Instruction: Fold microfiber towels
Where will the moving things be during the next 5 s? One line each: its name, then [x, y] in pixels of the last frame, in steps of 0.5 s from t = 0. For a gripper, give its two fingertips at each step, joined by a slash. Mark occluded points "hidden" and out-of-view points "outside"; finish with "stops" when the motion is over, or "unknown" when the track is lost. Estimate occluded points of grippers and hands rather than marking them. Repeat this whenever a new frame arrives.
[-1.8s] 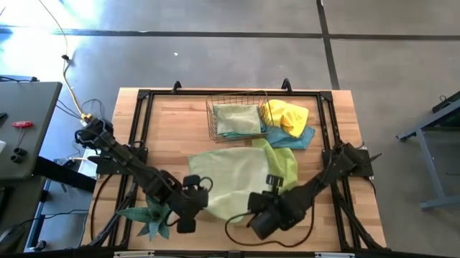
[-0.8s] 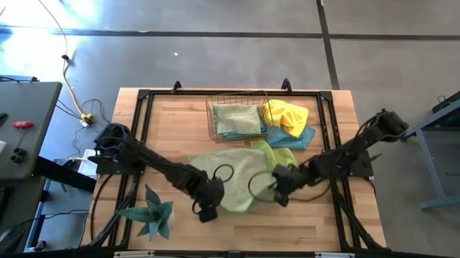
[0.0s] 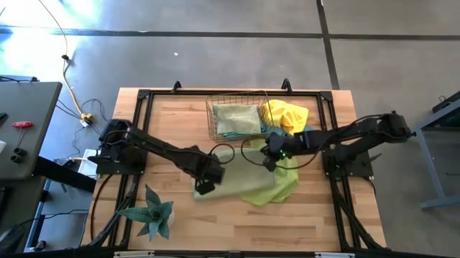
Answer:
lime green towel: [272, 174] [272, 174] [272, 174] [272, 174] [272, 174] [272, 174] [273, 173] [285, 172] [296, 172] stops
robot's left gripper: [201, 171]/[201, 171] [196, 169]/[196, 169] [198, 166]/[198, 166] [189, 159]/[191, 164] [188, 158]/[191, 163] [222, 175]/[224, 181] [211, 176]/[213, 182] [202, 181]/[203, 187] stops
robot's right gripper: [264, 154]/[264, 154] [261, 151]/[261, 151] [258, 149]/[259, 148] [260, 149]/[264, 144] [273, 171]/[278, 167] [275, 183]/[279, 178] [280, 179]/[282, 172] [299, 169]/[303, 163] [282, 159]/[287, 154] [264, 178]/[270, 177] [263, 191]/[271, 193]

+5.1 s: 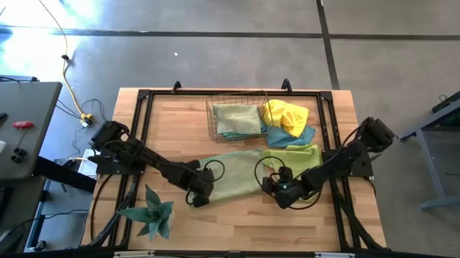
pale green towel: [229, 176] [229, 176] [229, 176] [229, 176] [230, 177] [233, 181] [230, 183] [225, 186] [221, 188] stops
robot's left gripper: [201, 184]/[203, 190] [202, 184]/[203, 190] [202, 184]/[203, 190] [202, 185]/[204, 191] [202, 186]/[204, 192] [203, 189]/[204, 195] [208, 195]/[209, 201] [209, 197]/[210, 204] [189, 190]/[190, 197] [177, 182]/[178, 189] [175, 180]/[175, 188]
robot's right gripper: [262, 188]/[270, 191] [260, 181]/[268, 185] [264, 179]/[266, 180] [260, 178]/[265, 179] [256, 177]/[259, 177] [262, 179]/[262, 179] [270, 178]/[270, 178] [252, 184]/[252, 184] [225, 186]/[225, 186] [212, 192]/[212, 192] [212, 195]/[213, 195]

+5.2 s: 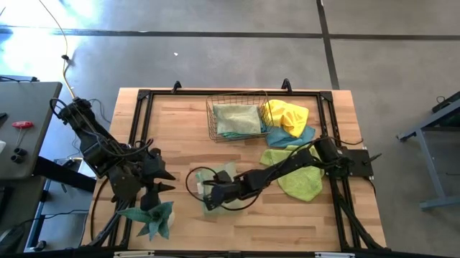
pale green towel: [220, 189] [220, 189] [220, 189] [221, 189] [233, 185] [234, 180] [235, 174] stops
robot's left gripper: [175, 180]/[175, 188] [178, 178]/[178, 186] [199, 180]/[199, 188] [217, 190]/[218, 197] [231, 186]/[233, 191] [238, 179]/[240, 185] [227, 196]/[226, 203] [228, 192]/[227, 199] [231, 176]/[230, 182] [227, 181]/[226, 187] [226, 195]/[225, 202]
robot's right gripper: [211, 199]/[215, 197] [230, 189]/[236, 183] [259, 173]/[264, 166] [256, 185]/[261, 182] [253, 195]/[258, 193] [248, 192]/[252, 190] [253, 180]/[257, 175] [249, 174]/[253, 169] [250, 174]/[255, 173] [253, 180]/[255, 174] [248, 180]/[251, 173]

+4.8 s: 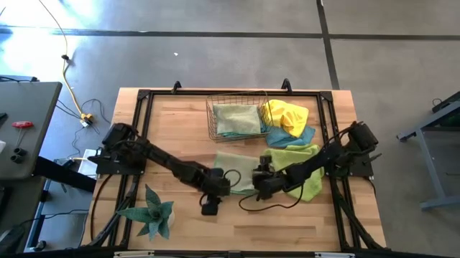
pale green towel: [237, 173] [239, 174] [241, 176] [241, 176] [240, 178] [244, 169] [248, 161] [250, 150] [245, 134] [240, 118] [233, 104]
robot's left gripper: [222, 195]/[221, 201] [231, 183]/[230, 189] [229, 172]/[228, 178] [223, 178]/[222, 184] [222, 181]/[222, 187] [218, 180]/[218, 186] [217, 174]/[218, 180] [211, 154]/[214, 160] [211, 147]/[214, 153] [211, 141]/[214, 147] [210, 128]/[213, 135]
robot's right gripper: [254, 178]/[254, 171] [248, 186]/[253, 183] [256, 186]/[264, 186] [250, 183]/[258, 183] [247, 182]/[253, 181] [250, 181]/[250, 181] [249, 177]/[249, 177] [244, 148]/[244, 148] [241, 116]/[241, 116] [238, 98]/[238, 98] [229, 93]/[229, 93]

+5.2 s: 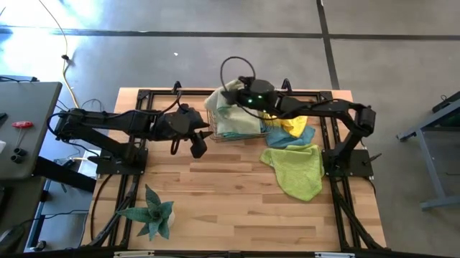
pale green towel: [226, 102] [235, 118] stops
lime green towel: [296, 171] [296, 171] [296, 171] [296, 171] [296, 171] [296, 171] [294, 171] [288, 172] [277, 173] [266, 174] [261, 174]
robot's left gripper: [210, 127]/[213, 133] [209, 127]/[212, 133] [209, 127]/[212, 133] [209, 126]/[211, 133] [209, 125]/[212, 132] [218, 129]/[220, 135] [224, 133]/[226, 139] [231, 153]/[233, 159] [227, 172]/[228, 179] [225, 191]/[224, 199] [236, 202]/[235, 210]
robot's right gripper: [222, 94]/[222, 94] [243, 112]/[243, 112] [247, 116]/[248, 116] [254, 111]/[261, 107] [284, 111]/[291, 105] [289, 156]/[297, 153] [293, 172]/[300, 169] [275, 178]/[280, 174] [244, 182]/[248, 179] [261, 198]/[264, 190] [282, 206]/[282, 197]

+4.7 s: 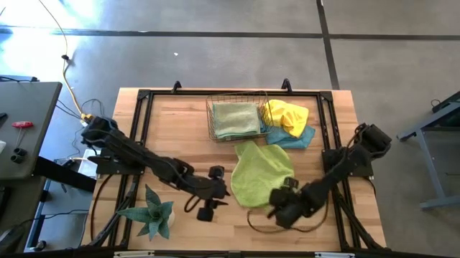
robot's left gripper: [230, 197]/[228, 205] [241, 198]/[241, 205] [241, 199]/[241, 207] [238, 208]/[237, 216] [241, 198]/[241, 208] [251, 195]/[251, 207] [259, 189]/[261, 200] [247, 197]/[248, 207] [235, 199]/[236, 209] [226, 195]/[227, 206] [224, 193]/[225, 201]
robot's right gripper: [275, 206]/[277, 198] [282, 205]/[283, 197] [279, 203]/[280, 199] [280, 205]/[280, 205] [278, 203]/[278, 203] [271, 199]/[271, 199] [268, 197]/[268, 197] [268, 197]/[268, 197] [271, 195]/[271, 195] stops

